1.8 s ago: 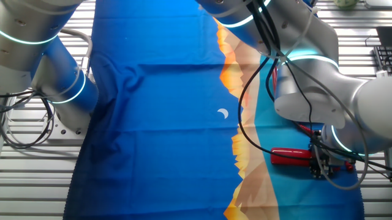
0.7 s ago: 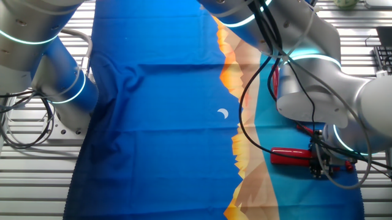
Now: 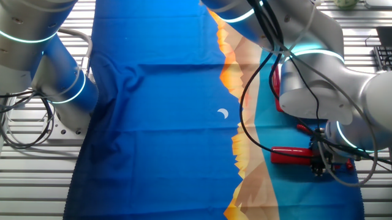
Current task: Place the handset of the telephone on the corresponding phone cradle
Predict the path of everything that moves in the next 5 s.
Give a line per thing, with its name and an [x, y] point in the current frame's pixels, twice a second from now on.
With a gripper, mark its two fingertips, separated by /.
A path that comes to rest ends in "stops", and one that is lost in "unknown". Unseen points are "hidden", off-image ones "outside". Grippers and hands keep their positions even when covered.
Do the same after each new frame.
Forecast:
red telephone handset: [309, 157] [309, 156] [312, 154] [313, 152] [314, 149] [316, 145] [319, 140] [320, 135] [322, 130] [322, 127] [322, 124]
gripper: [312, 151]/[313, 166] [313, 149]/[314, 164] [315, 147]/[317, 162] [315, 145]/[318, 160] [318, 140]/[320, 155] [320, 136]/[321, 151] [323, 132]/[324, 147] [325, 128]/[326, 143] [326, 123]/[327, 137] [328, 119]/[329, 133] [327, 116]/[329, 131]

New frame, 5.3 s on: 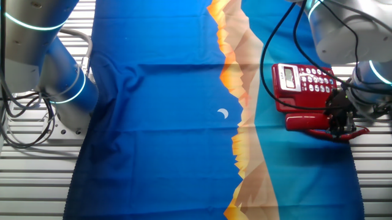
red telephone handset: [322, 122] [321, 119] [319, 116] [317, 112] [317, 109] stops
gripper: [326, 116]/[329, 130] [325, 113]/[328, 127] [324, 109]/[326, 124] [322, 106]/[325, 120] [322, 105]/[324, 118] stops

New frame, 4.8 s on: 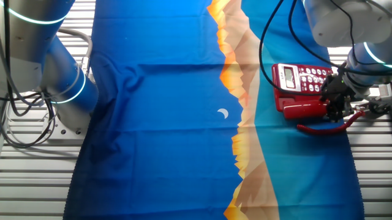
red telephone handset: [317, 108] [318, 108] [318, 109] [317, 108] [317, 108] [317, 108] [316, 105] [315, 101] [314, 100] stops
gripper: [322, 103]/[326, 116] [322, 103]/[327, 116] [322, 102]/[326, 116] [323, 102]/[326, 116] [323, 102]/[325, 116] [323, 102]/[326, 116] [323, 99]/[325, 112] [322, 95]/[324, 109] [321, 93]/[323, 107] [318, 93]/[321, 106] [317, 93]/[320, 107]

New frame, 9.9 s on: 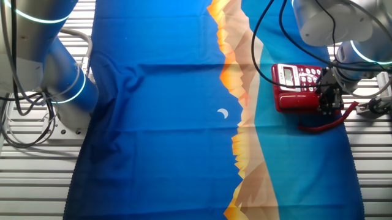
gripper: [318, 95]/[320, 108] [317, 95]/[320, 108] [317, 94]/[319, 108] [317, 95]/[320, 108] [317, 95]/[319, 108] [317, 95]/[319, 108] [317, 94]/[320, 109] [317, 90]/[321, 112] [317, 85]/[323, 115] [317, 83]/[323, 113] [315, 80]/[322, 111]

